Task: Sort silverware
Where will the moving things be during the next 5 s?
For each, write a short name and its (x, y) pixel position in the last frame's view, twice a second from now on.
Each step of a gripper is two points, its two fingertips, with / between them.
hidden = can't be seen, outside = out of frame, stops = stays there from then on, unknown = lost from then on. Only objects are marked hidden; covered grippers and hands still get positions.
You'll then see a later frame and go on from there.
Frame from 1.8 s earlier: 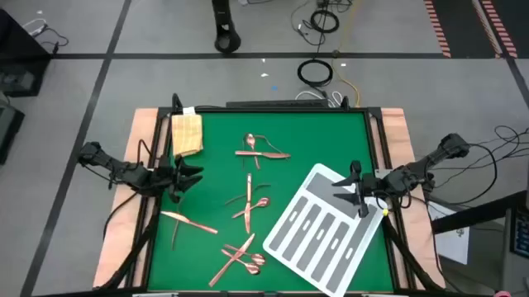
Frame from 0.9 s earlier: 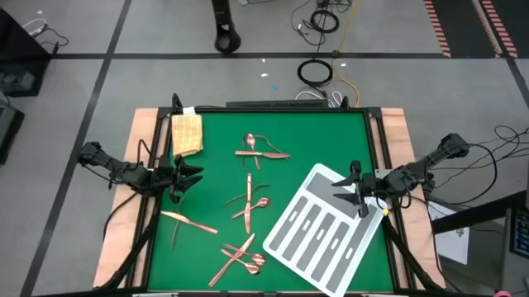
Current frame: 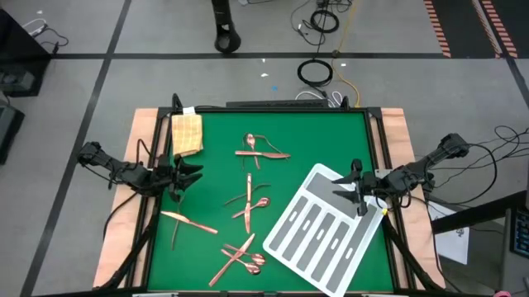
copper knife: (263, 154) (263, 154) (263, 154) (263, 154) (263, 154) (263, 154) (263, 154) (264, 152) (266, 147) (269, 148) (277, 173)
robot's left gripper: (203, 168)/(202, 176) (187, 149)/(185, 155) (185, 143)/(183, 147) (193, 133)/(197, 142) (218, 157)/(223, 166) (239, 142)/(242, 151) (249, 145)/(250, 153) (249, 149)/(250, 157) (246, 152)/(247, 154) (260, 160)/(261, 161) (272, 190)/(274, 191)
robot's right gripper: (333, 191)/(332, 182) (341, 166)/(340, 161) (340, 164)/(340, 160) (341, 158)/(342, 154) (338, 163)/(340, 158) stops

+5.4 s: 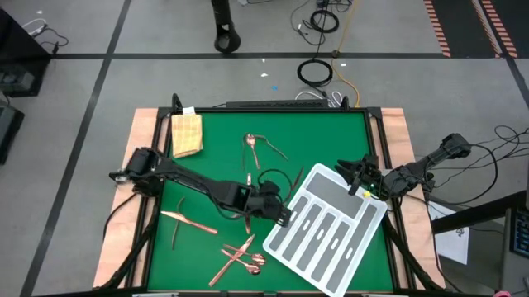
copper knife: (289, 194) (293, 207) (289, 218) (288, 222) stops
copper knife: (189, 222) (189, 222) (189, 222) (189, 222) (189, 222) (189, 222) (189, 222) (189, 222) (189, 222) (190, 221) (205, 211)
robot's left gripper: (284, 210)/(286, 211) (285, 227)/(287, 228) (282, 233)/(284, 234) (280, 231)/(286, 235) (277, 225)/(283, 231) (219, 223)/(219, 233) (196, 223)/(195, 231) (192, 220)/(190, 228) (191, 220)/(189, 227) (190, 222)/(190, 224) (199, 217)/(199, 218)

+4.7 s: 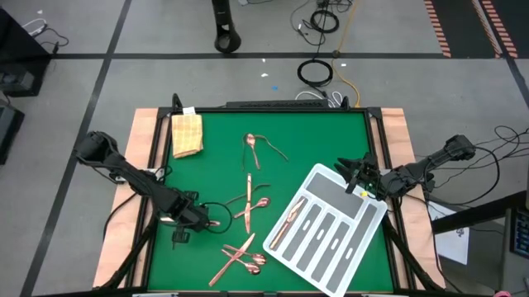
copper knife: (190, 220) (216, 204) (250, 189) (271, 197) (279, 211) (282, 216) (282, 218) (285, 221) stops
robot's left gripper: (191, 222)/(191, 223) (211, 210)/(211, 212) (256, 183)/(255, 184) (274, 197)/(273, 196) (281, 217)/(281, 216) (284, 219)/(283, 218) (283, 223)/(282, 221) (283, 227)/(281, 224) (287, 170)/(287, 175) (245, 180)/(248, 184) (246, 177)/(250, 179)

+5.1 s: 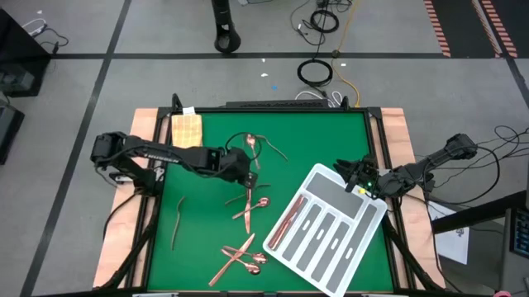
robot's left gripper: (245, 174)/(249, 176) (246, 180)/(250, 181) (246, 178)/(251, 179) (250, 181)/(254, 182) (250, 181)/(255, 182) (248, 180)/(253, 181) (257, 173)/(259, 175) (257, 166)/(263, 172) (242, 163)/(250, 170) (241, 174)/(251, 180) (244, 178)/(254, 183)

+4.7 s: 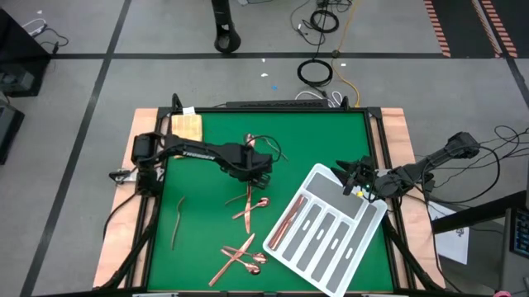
copper knife: (249, 203) (249, 203) (242, 203) (243, 198) (265, 180) (282, 190) (288, 203) (289, 214) (288, 219) stops
robot's left gripper: (244, 176)/(254, 181) (244, 180)/(254, 184) (249, 185)/(251, 186) (249, 181)/(252, 182) (294, 166)/(294, 169) (286, 212)/(283, 211) (277, 231)/(275, 230) (279, 236)/(277, 235) (279, 240)/(277, 238) (283, 243)/(278, 239) (280, 186)/(278, 193)

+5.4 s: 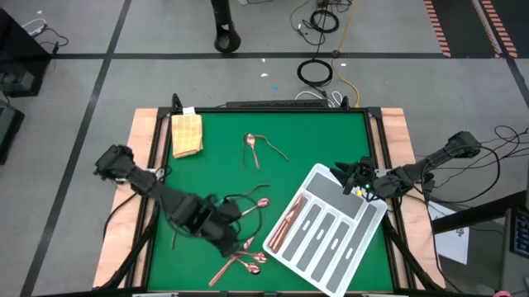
copper knife: (232, 260) (232, 260) (232, 260) (232, 260) (230, 259) (224, 256) (210, 250) (252, 219) (282, 208) (288, 220) (288, 224)
robot's left gripper: (231, 223)/(234, 230) (225, 258)/(232, 263) (225, 262)/(231, 267) (225, 258)/(231, 263) (226, 263)/(228, 265) (221, 260)/(222, 261) (203, 248)/(205, 250) (243, 220)/(245, 221) (281, 208)/(282, 209) (288, 222)/(289, 223) (285, 226)/(288, 228)

